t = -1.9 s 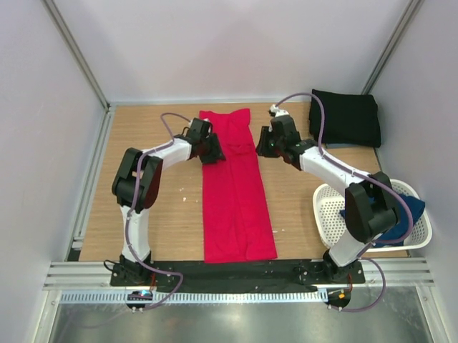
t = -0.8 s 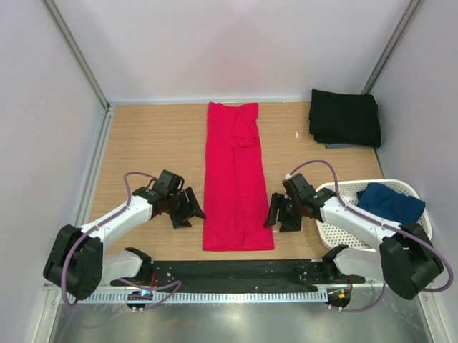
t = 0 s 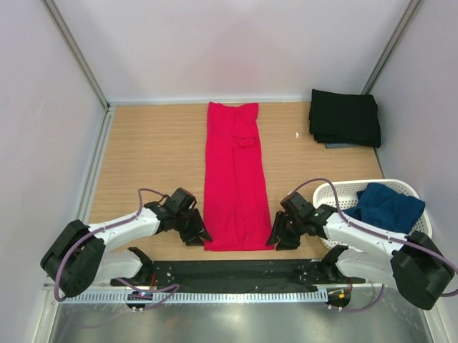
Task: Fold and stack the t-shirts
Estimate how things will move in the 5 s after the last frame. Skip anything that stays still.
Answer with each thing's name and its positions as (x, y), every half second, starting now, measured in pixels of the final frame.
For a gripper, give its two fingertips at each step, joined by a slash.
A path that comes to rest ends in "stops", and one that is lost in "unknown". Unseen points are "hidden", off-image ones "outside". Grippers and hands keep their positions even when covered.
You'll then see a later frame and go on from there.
red t-shirt: (236, 182) (236, 182) (235, 169) (235, 158) (234, 154) (233, 152) stops
robot's left gripper: (205, 243)/(211, 239) (204, 244)/(205, 244) (209, 218)/(209, 218) (207, 183)/(207, 183) (205, 164)/(205, 164) (204, 159)/(205, 159) (206, 148)/(206, 148) (200, 144)/(212, 140) (198, 160)/(211, 153) (202, 182)/(215, 176) (199, 184)/(212, 177)
robot's right gripper: (267, 244)/(276, 248) (270, 245)/(270, 245) (260, 215)/(260, 215) (266, 181)/(266, 181) (261, 162)/(261, 162) (255, 157)/(255, 157) (254, 148)/(254, 148) (254, 142)/(262, 144) (245, 157)/(251, 158) (237, 155)/(241, 155) (236, 136)/(242, 137)

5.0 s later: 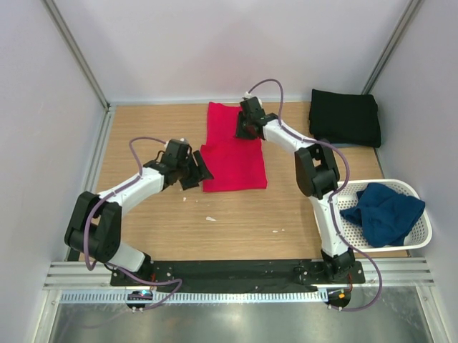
red t-shirt: (233, 149) (233, 149) (233, 149) (233, 149) (233, 149) (236, 152) (235, 173) (235, 183) (237, 189) (237, 188) (236, 181)
robot's left gripper: (199, 184)/(212, 177) (199, 183)/(211, 176) (198, 190)/(210, 183) (200, 195)/(210, 189) (206, 190)/(211, 187) (208, 189)/(208, 189) (202, 208)/(202, 208) (192, 196)/(192, 196) (201, 180)/(201, 180) (204, 172)/(204, 171) (205, 160)/(205, 160)
robot's right gripper: (236, 136)/(242, 137) (237, 142)/(258, 144) (253, 173)/(274, 176) (253, 176)/(271, 181) (261, 186)/(268, 188) (266, 190)/(266, 190) (268, 211)/(268, 211) (273, 211)/(273, 211) (278, 197)/(278, 197) (279, 180)/(279, 180) (274, 168)/(274, 168)

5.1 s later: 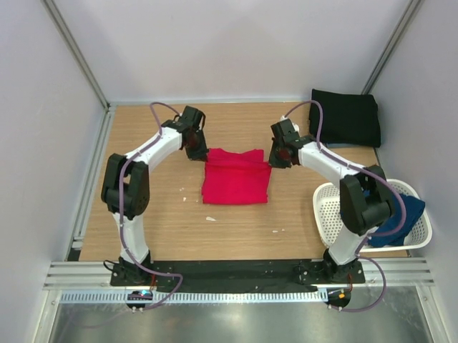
red t-shirt: (236, 179) (234, 168) (233, 157) (233, 154) (233, 154) (233, 152) (232, 151) (231, 150) (231, 150) (235, 149) (274, 132)
robot's left gripper: (206, 160)/(206, 159) (205, 151)/(205, 151) (202, 136)/(202, 135) (195, 136)/(204, 132) (198, 121)/(199, 121) (212, 136)/(212, 136) (208, 134)/(211, 133) (179, 114)/(201, 106) (168, 142)/(191, 134) (161, 154)/(183, 144) (151, 161)/(174, 150)
robot's right gripper: (273, 165)/(273, 165) (269, 153)/(269, 153) (268, 135)/(268, 135) (261, 135)/(265, 136) (259, 122)/(261, 123) (255, 141)/(256, 141) (253, 136)/(262, 137) (253, 130)/(271, 134) (249, 143)/(263, 149) (251, 150)/(251, 150) (285, 108)/(285, 108)

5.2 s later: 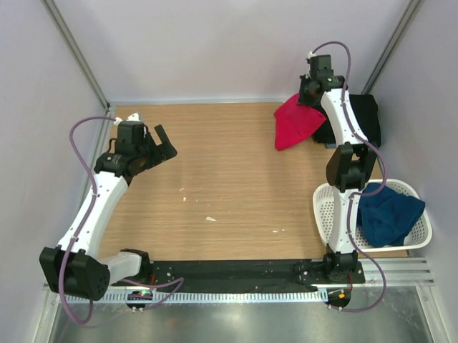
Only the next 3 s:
red t-shirt: (297, 122) (307, 116) (330, 105) (338, 103) (343, 111) stops
robot's left gripper: (152, 162)/(175, 151) (154, 163)/(177, 152) (154, 165)/(177, 152) (155, 168)/(177, 155) (154, 172)/(176, 158) (154, 161)/(176, 149) (150, 165)/(173, 155)
robot's right gripper: (298, 104)/(298, 104) (319, 95)/(320, 95) (341, 87)/(341, 87) (356, 88)/(356, 88) (362, 104)/(373, 104) (366, 76)/(394, 79) (351, 124)/(376, 135)

